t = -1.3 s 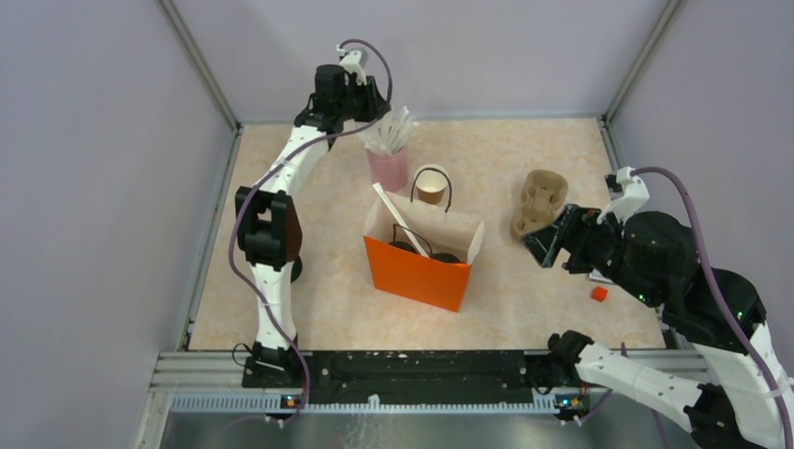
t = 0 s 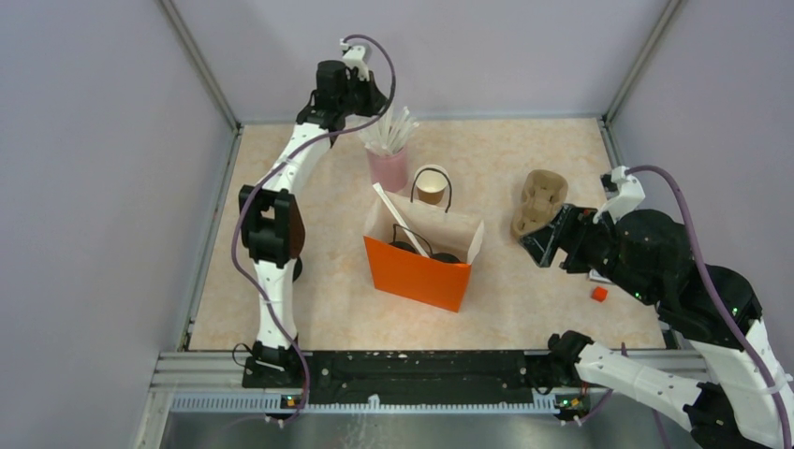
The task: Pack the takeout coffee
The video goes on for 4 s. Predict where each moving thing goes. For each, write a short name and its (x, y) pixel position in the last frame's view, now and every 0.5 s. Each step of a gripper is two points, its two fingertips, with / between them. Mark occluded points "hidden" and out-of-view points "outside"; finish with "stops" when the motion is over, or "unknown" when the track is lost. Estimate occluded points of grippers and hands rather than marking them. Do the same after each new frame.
white paper-wrapped straw: (382, 144) (377, 122) (374, 106) (365, 108) (374, 154) (415, 194) (419, 219) (404, 231) (404, 232)
robot's left gripper: (386, 100)/(386, 100) (373, 63)/(373, 63) (364, 52)/(364, 52) (345, 51)/(345, 51) (355, 112)/(355, 112) (416, 146)/(416, 146) (404, 187)/(412, 186) (349, 143)/(385, 149) (300, 191)/(335, 196)
robot's right gripper: (521, 236)/(553, 237) (513, 218)/(546, 217) (426, 142)/(462, 122) (386, 120)/(417, 90) (501, 99)/(540, 79) (489, 138)/(524, 120) (492, 150)/(526, 135) (477, 190)/(513, 181) (492, 190)/(530, 187)

